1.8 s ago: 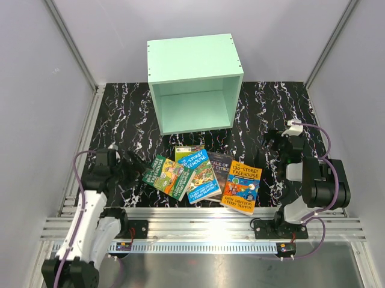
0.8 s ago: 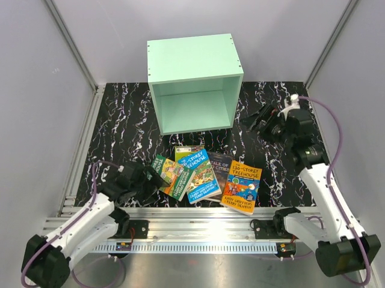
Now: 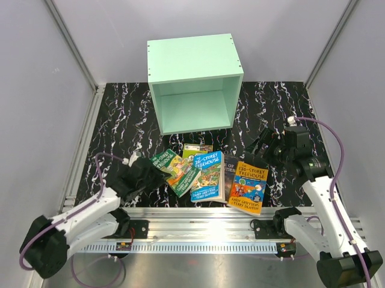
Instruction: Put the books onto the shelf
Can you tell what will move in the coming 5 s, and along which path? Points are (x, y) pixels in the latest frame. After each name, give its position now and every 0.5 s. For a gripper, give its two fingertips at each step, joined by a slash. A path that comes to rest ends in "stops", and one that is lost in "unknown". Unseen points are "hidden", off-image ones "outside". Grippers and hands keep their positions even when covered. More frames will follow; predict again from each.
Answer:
dark green 104-Storey Treehouse book: (175, 172) (160, 139) (154, 37) (159, 48) (164, 59) stops
blue 26-Storey Treehouse book: (208, 176) (206, 177) (204, 177) (204, 177) (204, 177) (204, 177) (204, 177) (204, 177) (203, 178) (204, 166) (202, 145)
robot's left gripper: (168, 177)/(168, 176) (156, 153)/(158, 152) (147, 45)/(149, 45) (156, 48)/(156, 47) (151, 62)/(153, 56) (129, 67)/(137, 52) (121, 114)/(135, 99) (141, 175)/(156, 163) (173, 194)/(189, 187) (188, 191)/(205, 186) (172, 166)/(190, 161)
robot's right gripper: (246, 149)/(262, 159) (242, 145)/(257, 155) (243, 152)/(258, 163) (246, 159)/(262, 169) (244, 158)/(260, 168) (242, 159)/(258, 169) (232, 164)/(246, 176) (216, 169)/(227, 180) (211, 171)/(221, 182) (213, 177)/(215, 178) (211, 140)/(213, 141)

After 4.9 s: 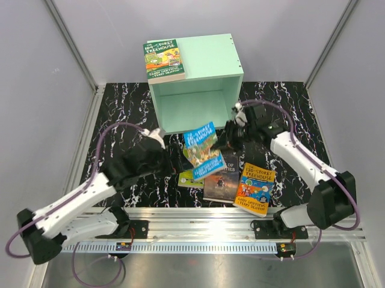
blue 26-Storey Treehouse book: (204, 151) (193, 118) (193, 115) (175, 69) (165, 42) (170, 49) (162, 53) (161, 55) (159, 56) (157, 60) (156, 60)
robot's left gripper: (174, 171)/(192, 166) (172, 137)/(187, 132) (181, 128)/(184, 127) (153, 79)/(156, 77) (153, 37)/(154, 35) (161, 56)/(161, 53) (152, 59)/(153, 55) (151, 65)/(155, 49) (143, 68)/(153, 52) (135, 83)/(148, 68) (125, 69)/(137, 56)
robot's right gripper: (212, 150)/(215, 151) (203, 121)/(204, 123) (204, 121)/(204, 124) (213, 122)/(211, 135) (220, 136)/(221, 149) (226, 134)/(228, 147) (226, 136)/(227, 150) (225, 138)/(227, 152) (225, 138)/(227, 152) (225, 141)/(228, 155) (225, 144)/(228, 157)

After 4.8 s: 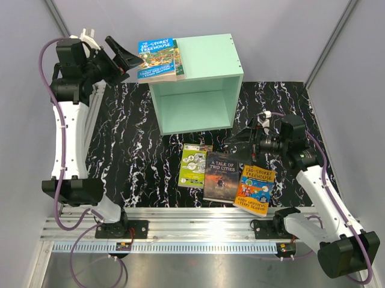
dark A Tale of Two Cities book: (221, 177) (221, 177) (221, 177) (221, 177) (221, 177) (221, 177) (221, 177) (223, 177) (224, 176) (225, 170) (213, 144)
robot's left gripper: (128, 74)/(141, 60) (125, 66)/(129, 61) (132, 68)/(136, 63) (143, 63)/(147, 59) (134, 70)/(138, 65) (126, 133)/(137, 124) (182, 170)/(197, 166) (200, 190)/(217, 187) (209, 195)/(219, 193) (214, 186)/(215, 186) (207, 158)/(208, 157)
robot's right gripper: (225, 142)/(228, 156) (225, 145)/(228, 158) (225, 146)/(228, 159) (224, 145)/(228, 159) (224, 145)/(228, 158) (224, 146)/(230, 160) (225, 168)/(236, 181) (225, 178)/(236, 190) (225, 178)/(235, 191) (226, 171)/(238, 183) (226, 151)/(237, 163)

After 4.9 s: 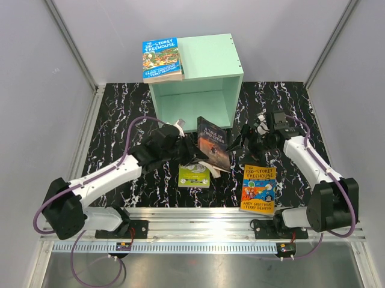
dark A Tale of Two Cities book: (214, 145) (213, 137) (212, 125) (212, 115) (212, 123) (205, 127) (190, 118) (175, 110) stops
robot's left gripper: (206, 159)/(208, 158) (208, 150)/(209, 148) (207, 137)/(208, 136) (206, 133)/(206, 132) (202, 149)/(205, 147) (153, 176)/(166, 167) (130, 189)/(144, 178) (121, 194)/(136, 182) (119, 191)/(134, 180) (129, 185)/(147, 176) (153, 185)/(172, 178)
robot's right gripper: (227, 151)/(238, 162) (222, 143)/(230, 156) (222, 132)/(222, 148) (226, 118)/(221, 135) (222, 134)/(222, 137) (209, 129)/(210, 132) (187, 125)/(188, 128) (182, 113)/(183, 116) (176, 108)/(184, 120) (186, 128)/(200, 138) (207, 150)/(224, 157)

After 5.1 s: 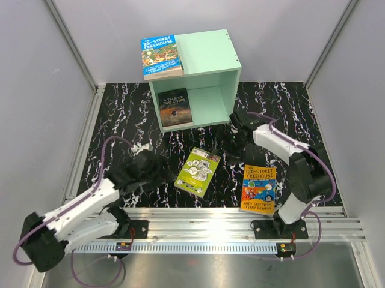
lime green book: (197, 172) (198, 172) (203, 173) (210, 172) (211, 161) (206, 153) (201, 136) (191, 52) (169, 34) (165, 43) (161, 45)
robot's left gripper: (157, 185)/(176, 177) (178, 171)/(196, 166) (190, 170)/(205, 162) (199, 174)/(213, 166) (198, 161)/(210, 155) (192, 161)/(193, 160) (189, 146)/(191, 146) (171, 52)/(173, 52) (153, 42)/(154, 40) (151, 53)/(151, 50) (147, 55)/(148, 52)
robot's right gripper: (211, 156)/(228, 163) (209, 172)/(224, 181) (204, 167)/(215, 178) (210, 171)/(218, 177) (211, 157)/(218, 162) (208, 152)/(214, 157) (208, 146)/(219, 154) (223, 165)/(237, 171) (225, 168)/(241, 173) (227, 170)/(242, 174) (227, 172)/(243, 177)

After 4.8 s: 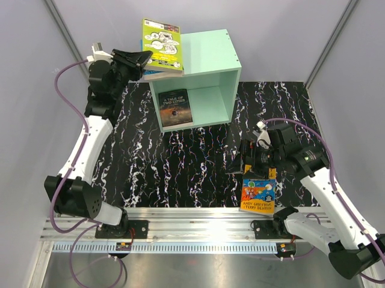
lime green book: (162, 46) (159, 45) (160, 48) (160, 51) stops
orange 130-Storey Treehouse book: (259, 190) (259, 190) (259, 190) (259, 190) (259, 190) (259, 190) (259, 190) (258, 190) (255, 191) (245, 193) (240, 194)
robot's left gripper: (149, 55)/(149, 51) (145, 55)/(146, 51) (137, 56)/(145, 37) (139, 61)/(152, 43) (137, 60)/(154, 44) (119, 78)/(139, 64) (138, 156)/(157, 146) (133, 170)/(152, 160) (135, 171)/(154, 161) (160, 183)/(180, 177) (206, 194)/(226, 192)
robot's right gripper: (227, 172)/(243, 176) (227, 173)/(243, 177) (227, 174)/(243, 177) (227, 175)/(243, 179) (227, 177)/(243, 181) (228, 177)/(245, 181) (250, 161)/(268, 172) (263, 166)/(279, 180) (261, 167)/(272, 183) (251, 166)/(260, 182) (245, 172)/(255, 188)

